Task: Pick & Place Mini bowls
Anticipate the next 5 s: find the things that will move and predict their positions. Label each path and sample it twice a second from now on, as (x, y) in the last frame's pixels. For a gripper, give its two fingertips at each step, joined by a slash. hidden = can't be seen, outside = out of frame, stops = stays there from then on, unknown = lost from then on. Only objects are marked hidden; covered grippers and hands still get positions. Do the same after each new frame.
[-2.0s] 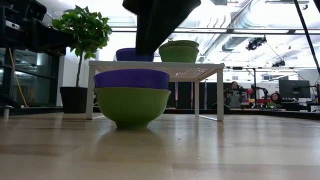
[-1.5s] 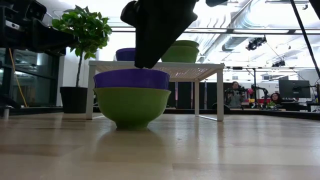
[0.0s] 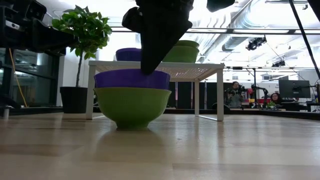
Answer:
purple mini bowl: (132, 90) (132, 90) (132, 90) (133, 90) (133, 90) (132, 88) (124, 61) (119, 29) (120, 10) (125, 2) (129, 7)
right gripper: (145, 73)/(147, 74) (143, 76)/(146, 76) (143, 78)/(145, 78) (143, 78)/(145, 78) (142, 78)/(144, 78) (140, 76)/(142, 76) (130, 46)/(131, 45) (123, 11)/(125, 10) (126, 0)/(128, 0) (132, 0)/(134, 0) (137, 2)/(139, 2)

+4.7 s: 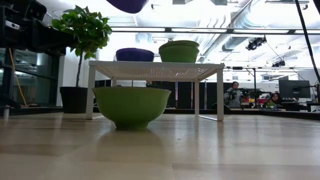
purple mini bowl: (128, 1) (130, 10) (135, 26) (134, 37) (134, 46) (134, 48) (135, 48) (135, 48) (135, 50) stops
right gripper: (135, 0)/(137, 0) (138, 3)/(140, 3) (146, 21)/(147, 21) (143, 33)/(145, 33) (145, 40)/(146, 40) (146, 43)/(147, 43) (147, 44)/(149, 44) (147, 44)/(149, 44) (144, 42)/(147, 42) (141, 41)/(147, 42) (141, 34)/(145, 34)

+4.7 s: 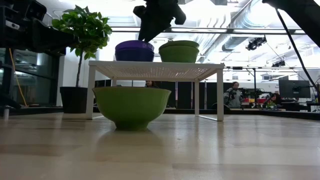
right gripper: (140, 40)/(146, 42) (142, 29)/(145, 30) (134, 26)/(136, 27) (126, 22)/(127, 24) (130, 32)/(131, 33) (133, 38)/(134, 39) (131, 21)/(133, 22) (130, 1)/(132, 3) outside (173, 17)/(177, 21) (166, 35)/(171, 37)

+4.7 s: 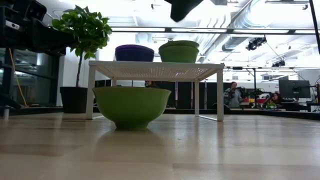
green mini bowl: (131, 107) (131, 107) (131, 107) (131, 107) (131, 107) (131, 107) (131, 107) (131, 107) (128, 104) (125, 99) (121, 94)
right gripper: (173, 17)/(177, 21) (161, 46)/(167, 48) (149, 64)/(161, 67) (143, 80)/(159, 83) (143, 90)/(158, 93) (144, 92)/(157, 95) (144, 95)/(155, 98) (145, 97)/(153, 100) (145, 93)/(148, 96) (141, 87)/(144, 90) (137, 81)/(139, 84)

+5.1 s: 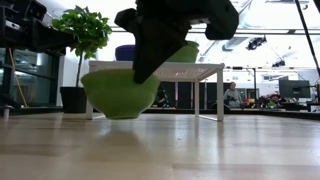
green mini bowl: (121, 93) (111, 65) (101, 36) (91, 7) hidden hidden hidden hidden (181, 22) (180, 29) (178, 35)
right gripper: (137, 80)/(138, 83) outside outside outside outside outside outside outside (182, 11)/(183, 12) (179, 18)/(180, 19) (176, 26)/(177, 27)

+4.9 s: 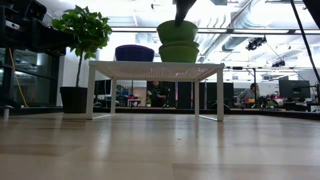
green mini bowl: (178, 35) (178, 39) (178, 42) (178, 43) (179, 46) stops
right gripper: (177, 25)/(178, 26) (176, 30)/(177, 31) (175, 34)/(176, 35) (175, 35)/(177, 35) (175, 38)/(176, 39) (174, 41)/(175, 42) (176, 31)/(178, 34) (178, 17)/(181, 21) (179, 4)/(181, 8) outside (183, 19)/(186, 21)

